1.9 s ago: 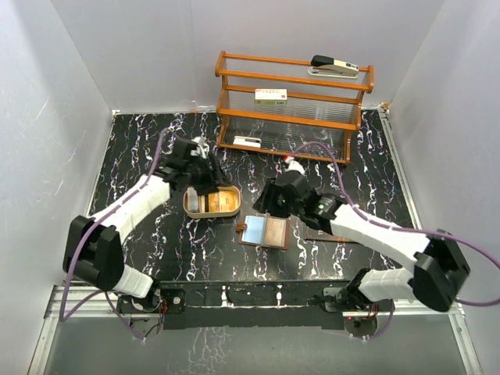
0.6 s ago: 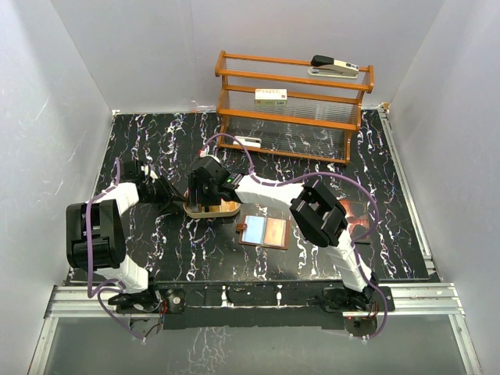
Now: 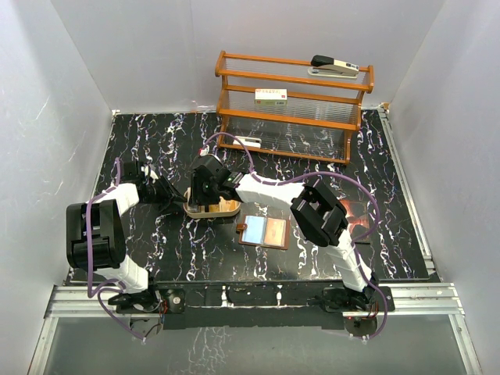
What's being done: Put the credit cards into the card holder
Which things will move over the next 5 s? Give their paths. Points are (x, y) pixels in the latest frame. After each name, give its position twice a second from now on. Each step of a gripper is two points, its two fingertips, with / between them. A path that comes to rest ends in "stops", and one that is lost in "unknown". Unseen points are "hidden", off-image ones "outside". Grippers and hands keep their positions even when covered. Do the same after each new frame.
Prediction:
orange credit card: (212, 203) (210, 203) (210, 203) (209, 202) (208, 199) (207, 195) (209, 186) (216, 171) (221, 177) (239, 197) (259, 222)
beige oval tray of cards: (212, 202) (210, 202) (209, 202) (209, 202) (206, 201) (204, 201) stops
robot's left gripper: (182, 207)/(187, 201) (182, 207)/(187, 201) (182, 207)/(187, 202) (181, 207)/(186, 202) (172, 193)/(178, 187) (174, 187)/(181, 181) (186, 179)/(191, 172) (204, 174)/(205, 167) (212, 170)/(212, 170) (240, 196)/(240, 196) (257, 216)/(257, 216)
robot's right gripper: (189, 203)/(196, 203) (189, 203)/(196, 203) (188, 201)/(194, 201) (194, 200)/(194, 200) (193, 198)/(193, 198) (195, 196)/(195, 196) (217, 189)/(217, 189) (221, 173)/(221, 173) (224, 180)/(228, 181) (265, 203)/(273, 204) (283, 224)/(289, 225)

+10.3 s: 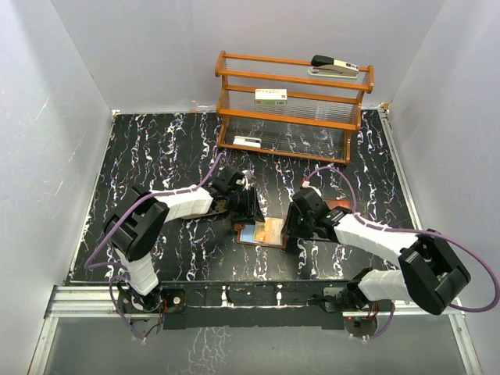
robot's left gripper: (256, 222)/(264, 221) (262, 223)/(263, 223) (257, 225)/(264, 224) (254, 234)/(261, 232) (263, 237)/(270, 235) (251, 231)/(261, 229) (251, 236)/(260, 234) (255, 237)/(258, 236) (253, 236)/(261, 234) (253, 232)/(261, 230) (254, 232)/(262, 230)
robot's right gripper: (283, 232)/(288, 233) (278, 232)/(281, 232) (280, 232)/(283, 233) (280, 238)/(283, 239) (276, 240)/(278, 241) (273, 233)/(276, 234) (266, 234)/(268, 235) (265, 234)/(267, 234) (268, 232)/(272, 234) (270, 228)/(280, 230) (268, 230)/(277, 232)

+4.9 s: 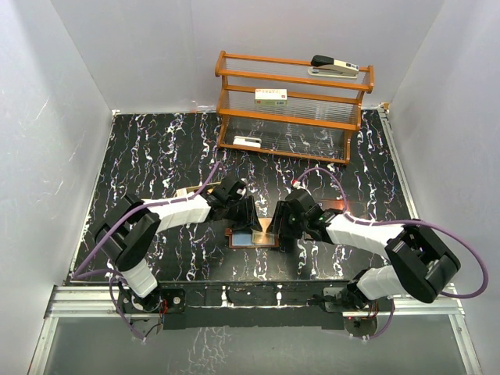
robot's left gripper: (254, 232)/(261, 230) (257, 234)/(264, 232) (259, 234)/(265, 233) (259, 234)/(266, 232) (246, 223)/(259, 222) (224, 225)/(241, 226) (227, 226)/(239, 228) (232, 229)/(235, 230) (237, 235)/(238, 235) (246, 236)/(247, 236) (248, 240)/(250, 240)
robot's right gripper: (268, 230)/(278, 233) (267, 230)/(276, 232) (267, 231)/(276, 234) (265, 232)/(273, 235) (271, 231)/(280, 235) (269, 234)/(280, 239) (267, 233)/(280, 239) (265, 233)/(278, 238) (265, 227)/(278, 232) (258, 222)/(269, 228) (257, 230)/(263, 232)

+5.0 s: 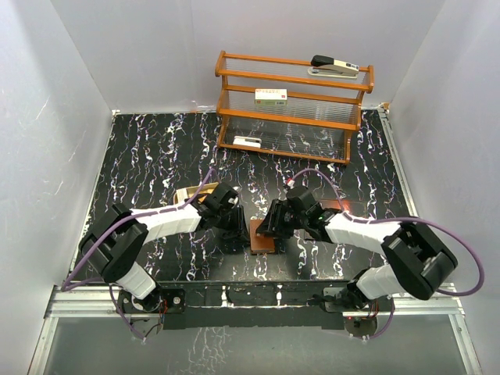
robot's left gripper: (248, 240)/(250, 240) (248, 237)/(251, 236) (245, 232)/(249, 232) (243, 233)/(244, 233) (247, 222)/(249, 222) (249, 224)/(251, 224) stops
robot's right gripper: (257, 231)/(263, 233) (258, 233)/(262, 234) (257, 234)/(261, 234) (252, 233)/(256, 234) (249, 236)/(253, 237) (251, 236)/(251, 236) stops

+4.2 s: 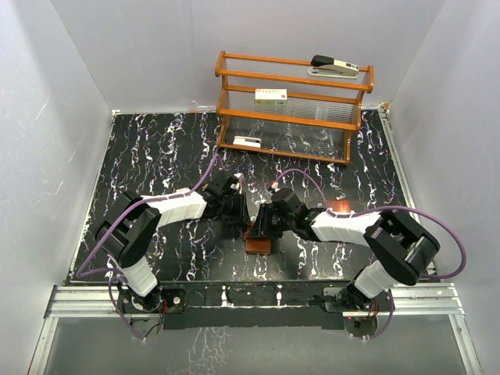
robot's left gripper: (249, 225)/(252, 225) (249, 225)/(252, 225) (250, 225)/(252, 225) (250, 225)/(252, 225) (250, 225)/(252, 225) (248, 226)/(252, 226) (255, 229)/(255, 229) (255, 235)/(255, 235) stops

